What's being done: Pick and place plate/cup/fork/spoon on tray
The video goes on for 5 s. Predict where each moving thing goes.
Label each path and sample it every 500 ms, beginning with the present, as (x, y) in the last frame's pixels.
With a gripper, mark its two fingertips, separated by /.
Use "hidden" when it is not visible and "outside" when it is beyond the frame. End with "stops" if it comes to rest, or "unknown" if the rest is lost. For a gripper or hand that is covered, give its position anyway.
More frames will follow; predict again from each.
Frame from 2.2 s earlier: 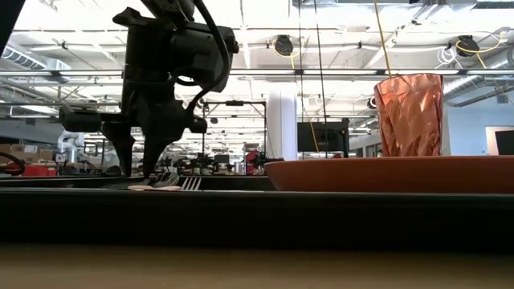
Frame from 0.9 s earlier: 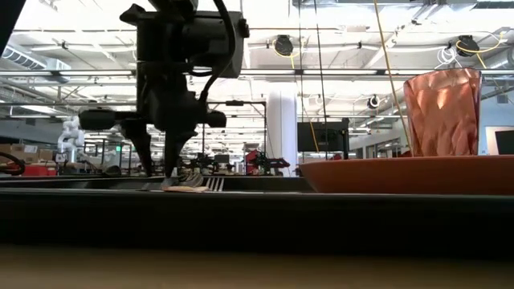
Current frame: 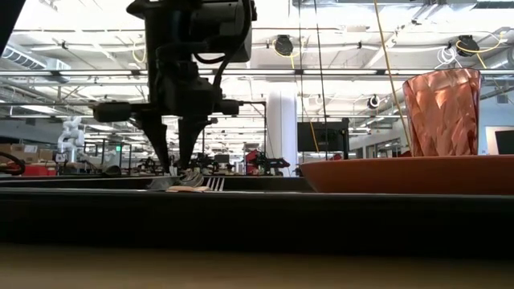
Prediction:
orange plate: (422, 175) (422, 175) (422, 175) (422, 175) (422, 175) (422, 175) (422, 175) (422, 175) (403, 171) (385, 165) (372, 160)
robot's left gripper: (186, 170)/(170, 173) (200, 170)/(185, 174) (201, 168)/(187, 172) (206, 169)/(192, 173) (268, 105)/(253, 113) (319, 108)/(298, 121) (317, 133)/(292, 145) (321, 173)/(297, 185) (284, 182)/(279, 184) (255, 170)/(251, 171) (239, 168)/(234, 169)

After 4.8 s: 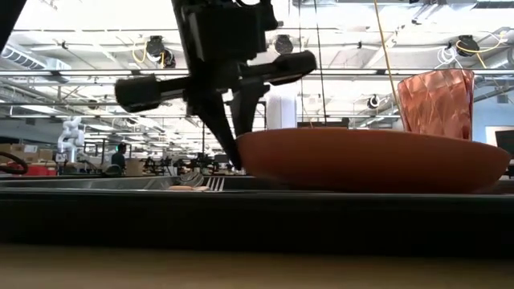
black tray: (262, 215) (262, 215) (262, 215) (262, 215) (262, 215) (262, 215) (262, 215) (262, 215) (263, 212) (266, 205) (270, 200)
orange plate: (373, 161) (369, 160) (360, 159) (354, 163) (351, 174) (351, 177) (351, 177) (351, 177) (343, 177) (321, 176) (298, 175)
faceted copper-colored cup: (437, 128) (437, 128) (437, 128) (437, 128) (437, 128) (437, 128) (437, 128) (437, 128) (432, 129) (415, 131) (396, 133)
fork with peach handle: (208, 186) (208, 186) (208, 186) (208, 186) (208, 186) (208, 186) (208, 186) (208, 186) (207, 185) (201, 183) (195, 181)
robot's left gripper: (246, 167)/(241, 168) (237, 169)/(232, 170) (238, 168)/(234, 169) (249, 154)/(226, 161) (246, 122)/(220, 135) (207, 141)/(202, 146) (213, 160)/(211, 163) (222, 171)/(220, 173) (210, 184)/(207, 187) (207, 181)/(205, 186) (200, 180)/(200, 185)

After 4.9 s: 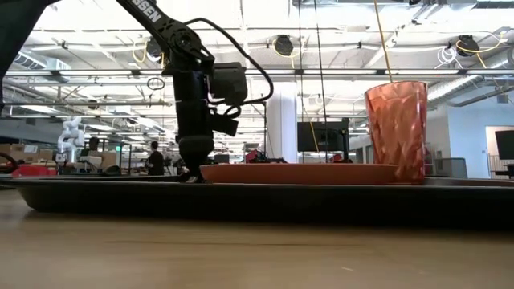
black tray: (270, 200) (273, 199) (275, 197) (275, 197) (275, 197) (275, 197) (275, 197) (275, 197) (278, 196) (283, 195) (288, 193)
orange plate: (299, 175) (293, 175) (288, 175) stops
faceted copper-colored cup: (398, 133) (390, 134) (385, 135) (385, 135) (385, 135) (385, 135) (385, 135) (385, 135) (379, 136) (372, 138) (365, 140)
robot's left gripper: (201, 180)/(201, 185) (197, 180)/(199, 184) (196, 179)/(199, 183) (228, 86)/(232, 86) outside outside outside outside stops
robot's right gripper: outside outside outside outside outside outside (362, 63)/(360, 66) (508, 175)/(503, 176) outside (498, 201)/(493, 200) (467, 195)/(463, 193)

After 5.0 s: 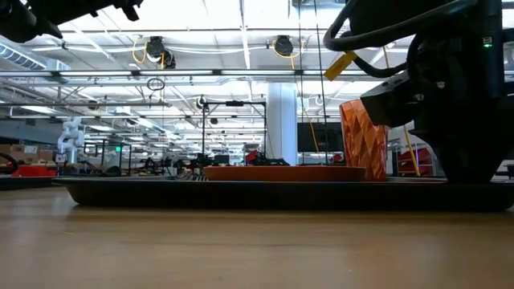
robot's right gripper: (467, 195)/(463, 193) (467, 188)/(463, 186) (464, 184)/(460, 182) (490, 182)/(485, 180) (438, 95)/(436, 97) (408, 42)/(408, 44) outside (466, 139)/(478, 142) (464, 174)/(479, 179) (463, 187)/(477, 192) (454, 187)/(463, 190)

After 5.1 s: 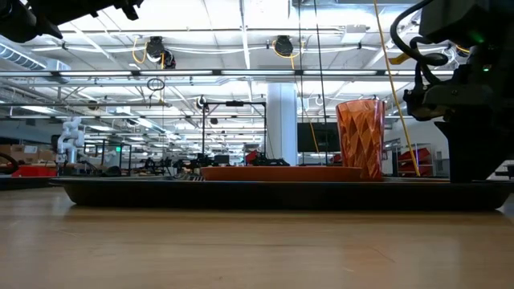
black tray: (283, 193) (275, 193) (270, 193) (268, 193) (264, 194) (258, 195) (259, 195) (261, 193) (248, 193) stops
orange plate: (282, 174) (276, 174) (272, 174) (270, 174) (268, 175) (265, 175) (267, 175) (270, 172) (259, 173) stops
faceted copper-colored cup: (361, 141) (354, 141) (349, 141) (347, 141) (347, 141) (347, 140) (349, 140) (351, 138) (344, 138) stops
fork with peach handle: (194, 179) (186, 179) (182, 179) (181, 179) (178, 179) (173, 180) (174, 180) (177, 180) (166, 180) stops
spoon with peach handle: (179, 177) (171, 177) (166, 177) (165, 177) (161, 178) (156, 178) (157, 178) (159, 178) (148, 178) stops
robot's right gripper: (454, 187)/(462, 190) (447, 186)/(453, 187) (442, 184)/(448, 186) (442, 184)/(447, 186) (431, 181)/(437, 182) (448, 185)/(454, 188) (455, 186)/(460, 189) (455, 178)/(461, 181) (443, 175)/(449, 181) (445, 149)/(450, 158) (440, 77)/(440, 79)

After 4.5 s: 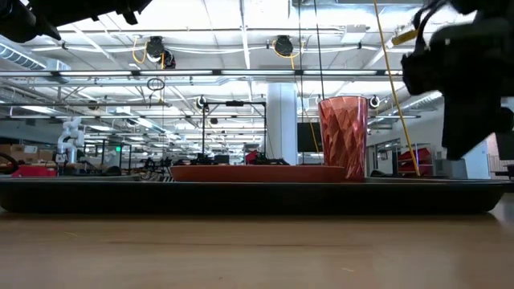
robot's left gripper: outside outside outside (123, 22)/(123, 22) (122, 25)/(122, 25) (120, 24)/(119, 22) (121, 27)/(120, 26) stops
robot's right gripper: (445, 149)/(450, 158) (440, 77)/(440, 79) (444, 45)/(444, 45) (450, 33)/(450, 33) (443, 12)/(443, 12) (453, 2)/(453, 2) (451, 44)/(451, 44) (473, 5)/(473, 5) (461, 38)/(461, 38) stops

